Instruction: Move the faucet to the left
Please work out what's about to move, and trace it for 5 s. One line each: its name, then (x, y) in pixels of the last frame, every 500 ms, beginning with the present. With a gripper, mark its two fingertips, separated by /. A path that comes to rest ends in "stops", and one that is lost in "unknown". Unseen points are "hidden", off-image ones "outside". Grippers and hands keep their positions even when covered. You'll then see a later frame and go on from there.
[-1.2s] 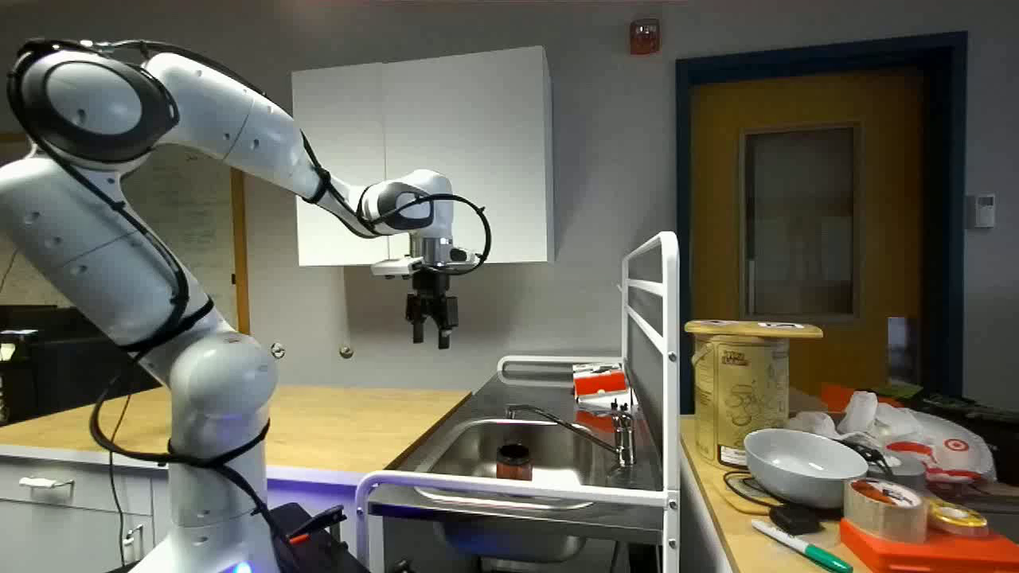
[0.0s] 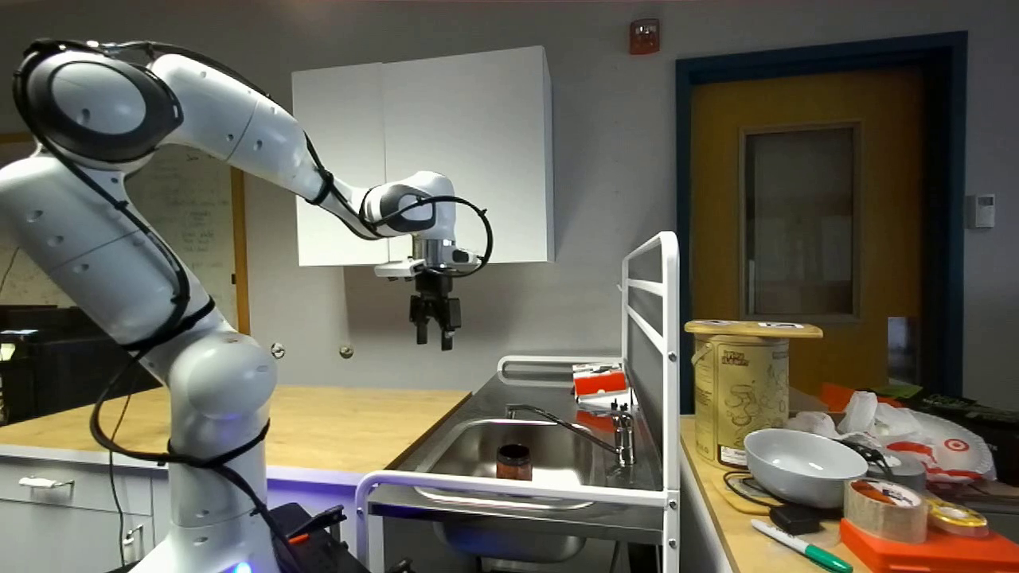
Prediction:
gripper: (447, 349)/(423, 344) (472, 357)/(454, 349) (502, 380)/(493, 370) (520, 400)/(515, 388) (528, 425)/(525, 411) (529, 431)/(528, 426) (529, 430)/(529, 429) (529, 426)/(529, 425) (533, 422)/(533, 422) (540, 424)/(540, 424) (542, 422)/(542, 422)

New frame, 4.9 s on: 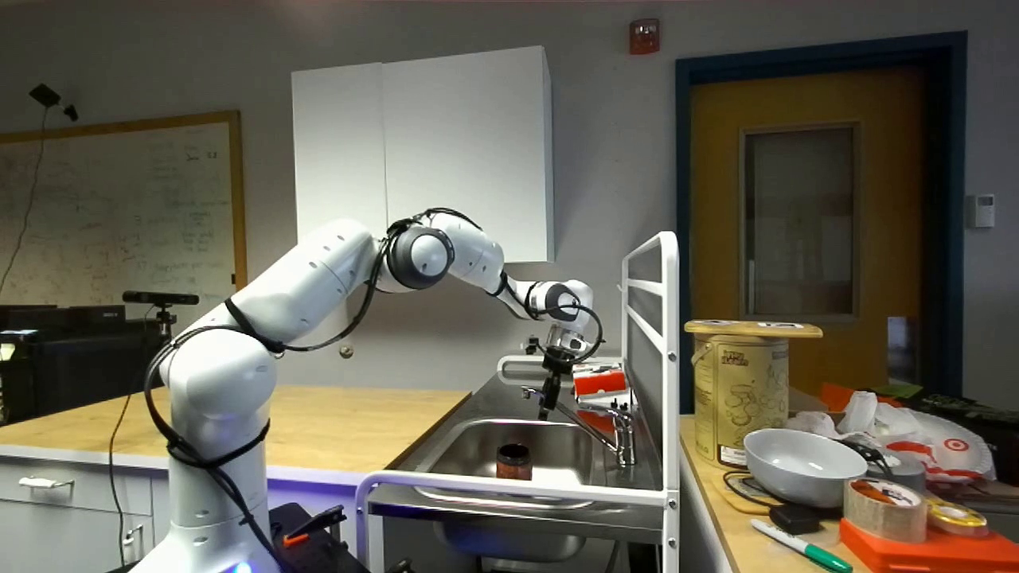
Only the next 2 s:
gripper: (542, 422)/(542, 422) (543, 421)/(543, 421) (546, 415)/(543, 414) (545, 398)/(540, 397) unknown

